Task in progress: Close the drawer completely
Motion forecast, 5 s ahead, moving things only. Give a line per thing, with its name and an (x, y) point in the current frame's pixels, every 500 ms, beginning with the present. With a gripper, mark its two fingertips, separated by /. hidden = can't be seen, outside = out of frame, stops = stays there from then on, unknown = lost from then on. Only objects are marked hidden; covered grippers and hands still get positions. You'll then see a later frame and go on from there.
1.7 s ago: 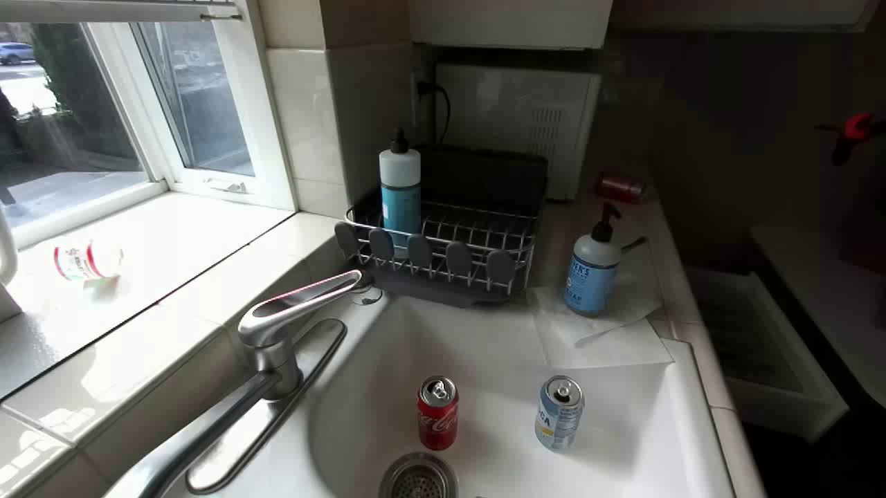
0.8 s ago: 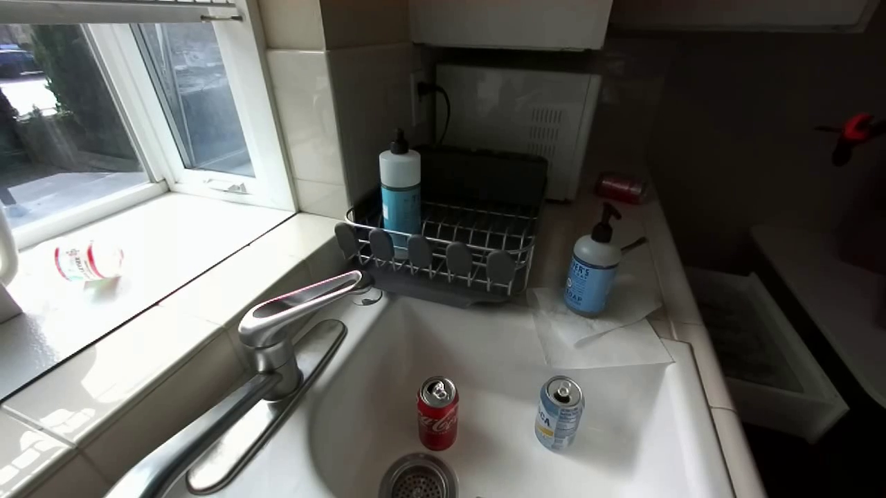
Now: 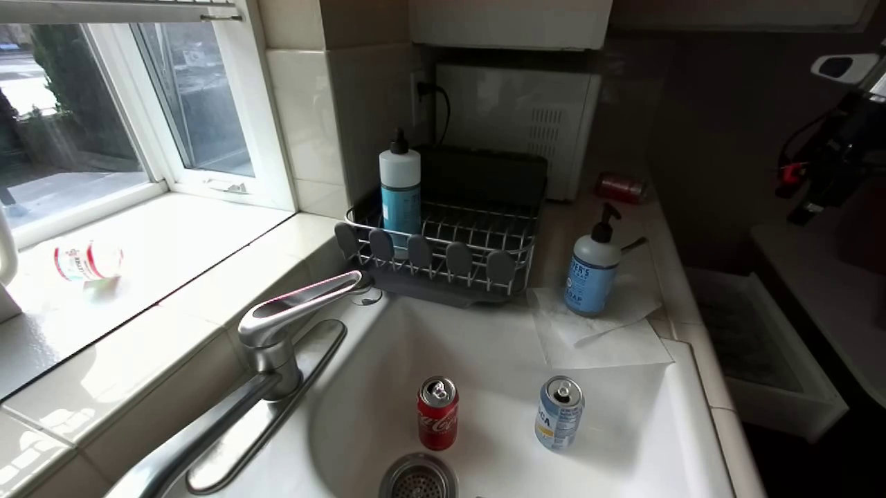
black robot gripper: (781, 194)/(796, 221) (782, 231)/(803, 251) (790, 263)/(815, 281) (795, 276)/(820, 294) (798, 293)/(826, 310) (792, 313)/(821, 329) (771, 312)/(794, 329) (754, 301)/(774, 321) (751, 299)/(771, 319) (747, 295)/(768, 315) (743, 290)/(766, 311)

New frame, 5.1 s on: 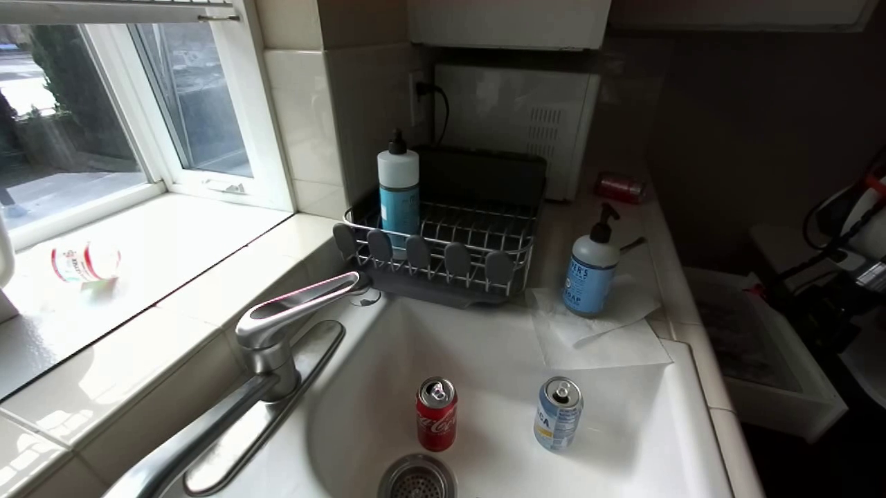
white kitchen drawer: (748, 350) (748, 350) (748, 350) (748, 350) (748, 350) (746, 350) (738, 348) (711, 343) (699, 340) stops
black robot gripper: (743, 290)/(766, 311) (745, 290)/(766, 311) (745, 293)/(767, 314) (750, 318)/(772, 328) (742, 321)/(766, 331) (747, 312)/(769, 325) (741, 301)/(762, 318) (716, 287)/(734, 307) (705, 284)/(723, 302) stops

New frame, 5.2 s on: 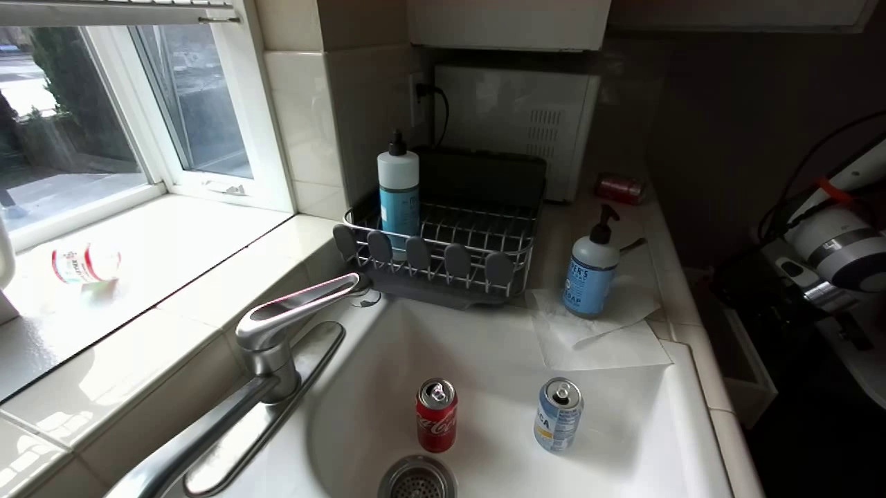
black robot gripper: (699, 281)/(717, 300) (692, 275)/(711, 294) (684, 274)/(702, 293) (663, 271)/(681, 291) stops

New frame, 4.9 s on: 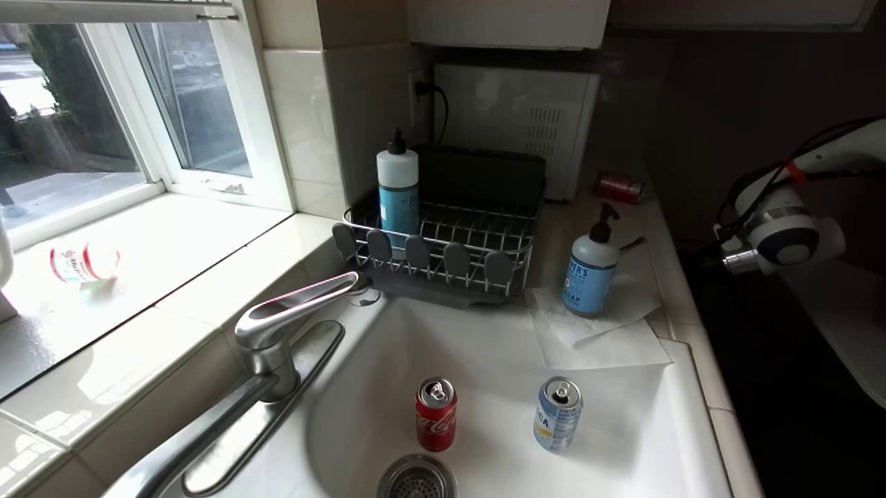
black robot gripper: (660, 268)/(677, 288) (663, 267)/(679, 287) (667, 266)/(684, 287) (678, 276)/(695, 298) (684, 288)/(702, 310) (681, 288)/(699, 309) (677, 288)/(695, 308) (677, 287)/(694, 307) (678, 285)/(695, 306) (678, 281)/(695, 302) (677, 277)/(695, 297)

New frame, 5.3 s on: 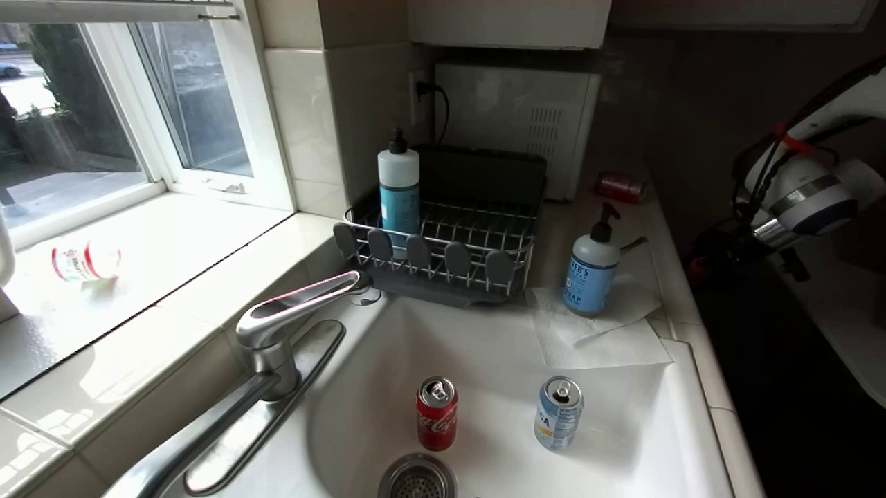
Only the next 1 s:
black robot gripper: (677, 274)/(695, 295) (738, 278)/(757, 302) (780, 253)/(797, 274)

